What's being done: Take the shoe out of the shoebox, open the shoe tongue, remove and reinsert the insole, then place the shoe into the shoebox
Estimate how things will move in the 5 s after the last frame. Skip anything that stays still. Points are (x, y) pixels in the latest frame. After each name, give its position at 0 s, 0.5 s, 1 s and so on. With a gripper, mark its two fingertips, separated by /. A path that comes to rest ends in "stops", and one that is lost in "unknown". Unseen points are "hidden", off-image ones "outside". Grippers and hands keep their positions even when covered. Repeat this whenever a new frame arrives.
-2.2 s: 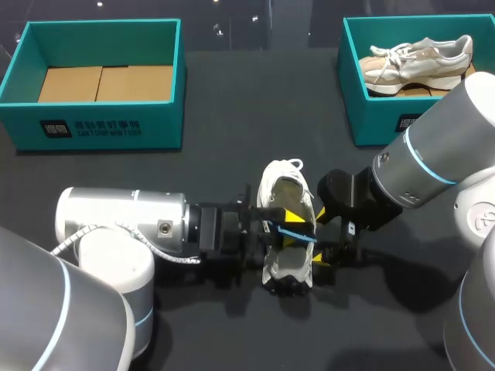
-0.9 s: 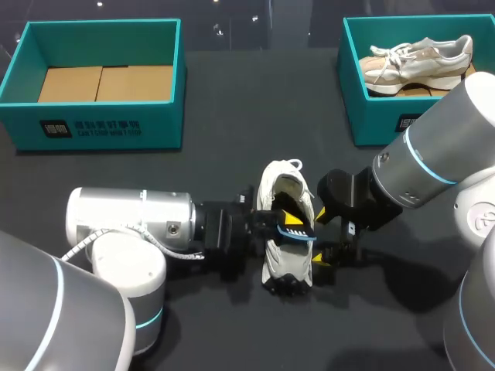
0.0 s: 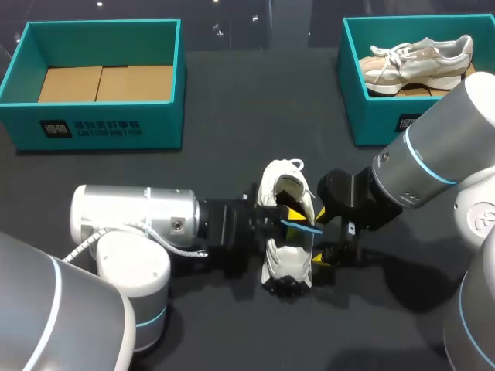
robot's left gripper: (304, 222)/(303, 227) (304, 221)/(303, 232) (303, 228)/(302, 232) (298, 229)/(297, 232) (298, 226)/(298, 228) (301, 219)/(299, 232) (300, 224)/(298, 235) (295, 233)/(295, 236) (294, 230)/(293, 232) (299, 224)/(297, 231) (296, 225)/(293, 237)

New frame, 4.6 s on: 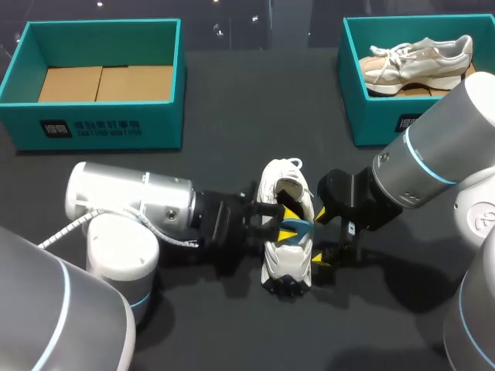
robot's left gripper: (299, 223)/(296, 233) (296, 227)/(293, 239) (294, 234)/(293, 236) (295, 230)/(294, 232) (301, 222)/(296, 234) (300, 224)/(294, 240) (300, 240)/(299, 244) (296, 234)/(295, 237) (298, 230)/(297, 232) (304, 225)/(300, 236) (301, 226)/(296, 240)

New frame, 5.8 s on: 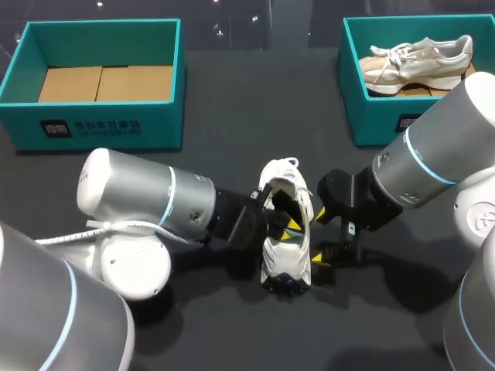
robot's left gripper: (297, 230)/(296, 233) (305, 226)/(300, 237) (301, 222)/(296, 236) (297, 221)/(292, 234) (303, 227)/(302, 228) (291, 229)/(290, 231) (293, 220)/(285, 240) (295, 230)/(288, 245) (296, 234)/(295, 236) (291, 237)/(290, 239) (295, 235)/(294, 236)

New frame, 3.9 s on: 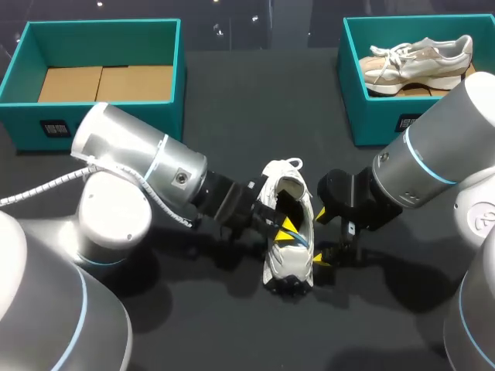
robot's left gripper: (295, 235)/(294, 237) (292, 237)/(290, 240) (293, 235)/(292, 236) (294, 227)/(287, 240) (286, 231)/(278, 244) (272, 227)/(263, 239) (248, 217)/(239, 228) (218, 203)/(214, 206) (210, 195)/(209, 195) (231, 191)/(230, 191) (256, 195)/(256, 195)
robot's right gripper: (316, 263)/(319, 227) (316, 263)/(319, 227) (316, 263)/(319, 227) (316, 263)/(319, 227) (316, 263)/(319, 227) (317, 263)/(320, 227) (343, 264)/(346, 228) (373, 266)/(374, 227) (377, 266)/(377, 227) (407, 265)/(407, 228) (419, 268)/(419, 230)

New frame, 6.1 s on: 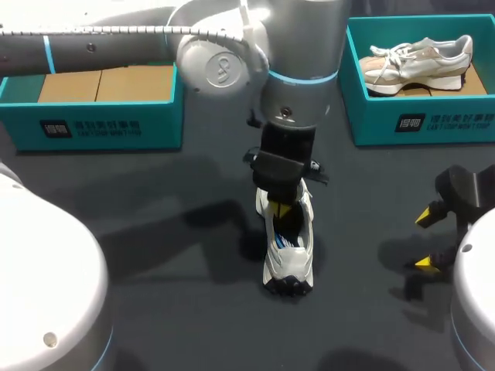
robot's left gripper: (279, 214)/(279, 213) (278, 229)/(278, 228) (273, 238)/(273, 237) (274, 244)/(274, 244) (278, 238)/(278, 238) (276, 242)/(276, 242) (271, 239)/(271, 239) (271, 244)/(271, 244) (268, 237)/(267, 237) (269, 243)/(269, 243) (281, 249)/(281, 249)

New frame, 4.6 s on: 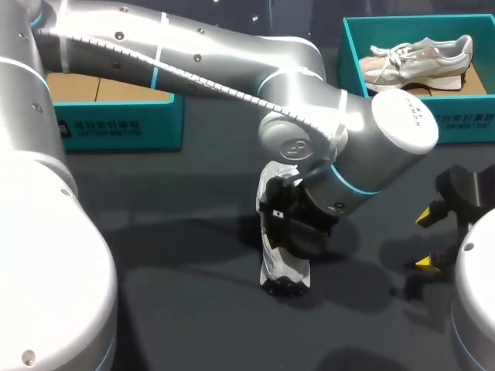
robot's left gripper: (269, 244)/(269, 244) (281, 248)/(281, 248) (279, 241)/(279, 241) (276, 256)/(276, 256) (284, 253)/(284, 253) (278, 253)/(278, 253) (275, 260)/(274, 260) (285, 254)/(285, 254) (283, 265)/(283, 265) (286, 252)/(286, 252) (288, 235)/(288, 235)

